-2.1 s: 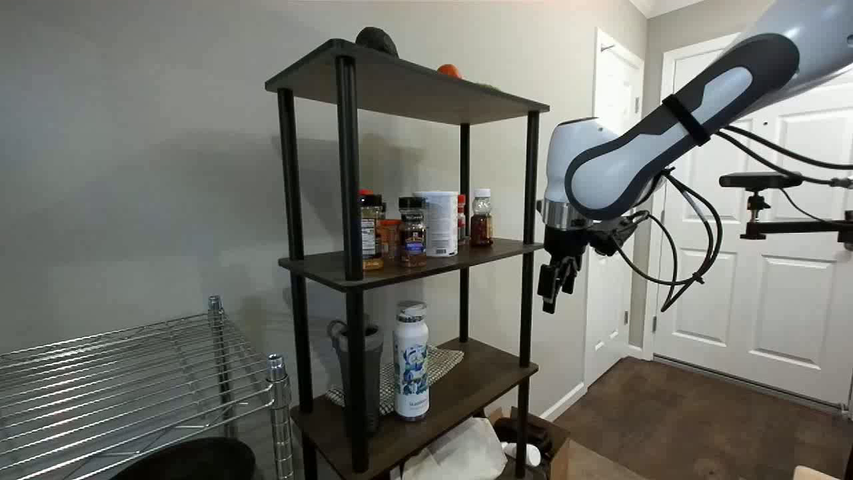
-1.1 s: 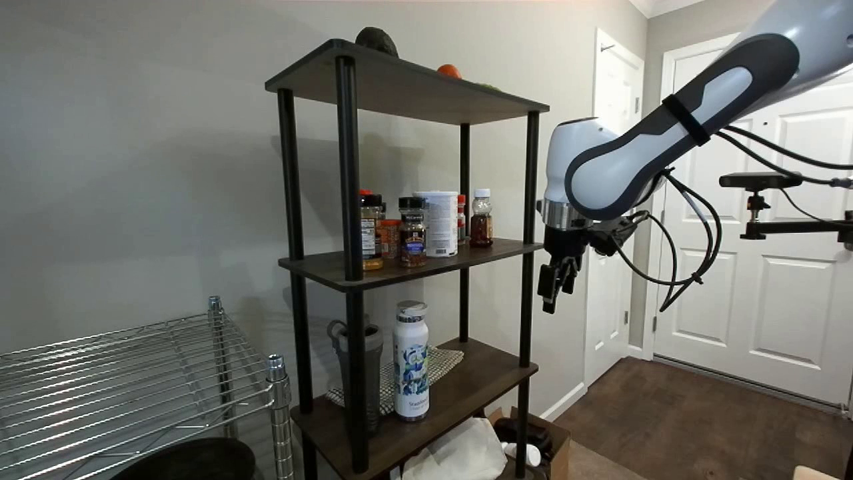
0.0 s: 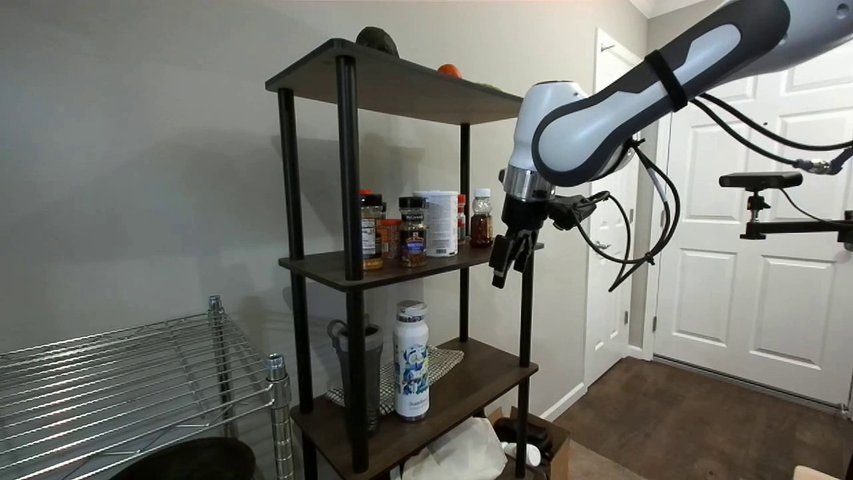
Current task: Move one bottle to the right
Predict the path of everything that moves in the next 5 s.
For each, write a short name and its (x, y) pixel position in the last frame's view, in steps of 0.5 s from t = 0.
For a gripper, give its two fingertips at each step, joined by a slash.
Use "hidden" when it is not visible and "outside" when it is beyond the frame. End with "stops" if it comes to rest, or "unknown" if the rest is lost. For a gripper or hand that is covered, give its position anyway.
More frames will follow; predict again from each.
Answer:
gripper: (519, 271)/(499, 286) (507, 258)/(485, 268) (497, 228)/(478, 234) (479, 212)/(462, 217) (439, 214)/(417, 220) (418, 198)/(391, 201) (427, 202)/(399, 207) (421, 199)/(391, 202) (415, 197)/(384, 200) (417, 207)/(385, 212) (416, 207)/(387, 212)

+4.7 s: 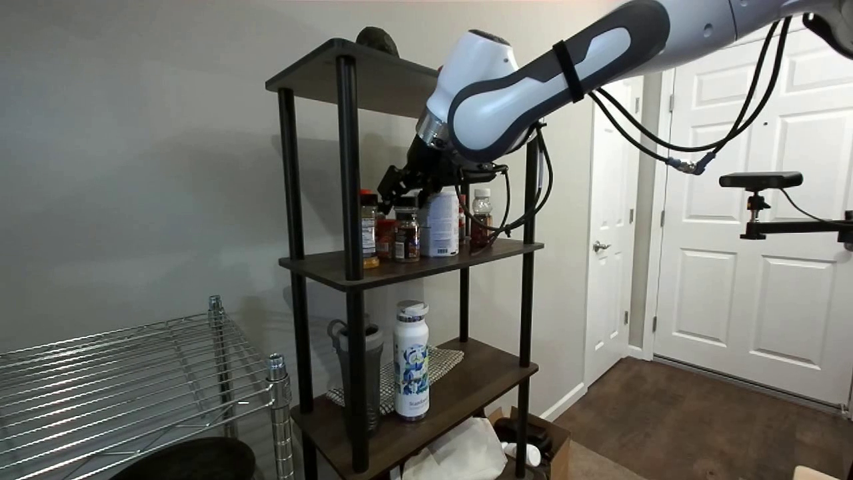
black-capped spice bottle: (407, 231) (408, 229) (425, 228) (444, 227) (462, 225) (485, 215) (484, 210) (478, 209) (475, 213) (476, 221) (478, 224)
gripper: (417, 207)/(385, 212) (414, 208)/(392, 211) (420, 207)/(401, 209) (430, 205)/(411, 207) (465, 206)/(447, 208) (492, 195)/(475, 195) (488, 191)/(471, 191) (482, 189)/(465, 190) (476, 192)/(459, 195) (481, 205)/(465, 208) (486, 202)/(463, 205)

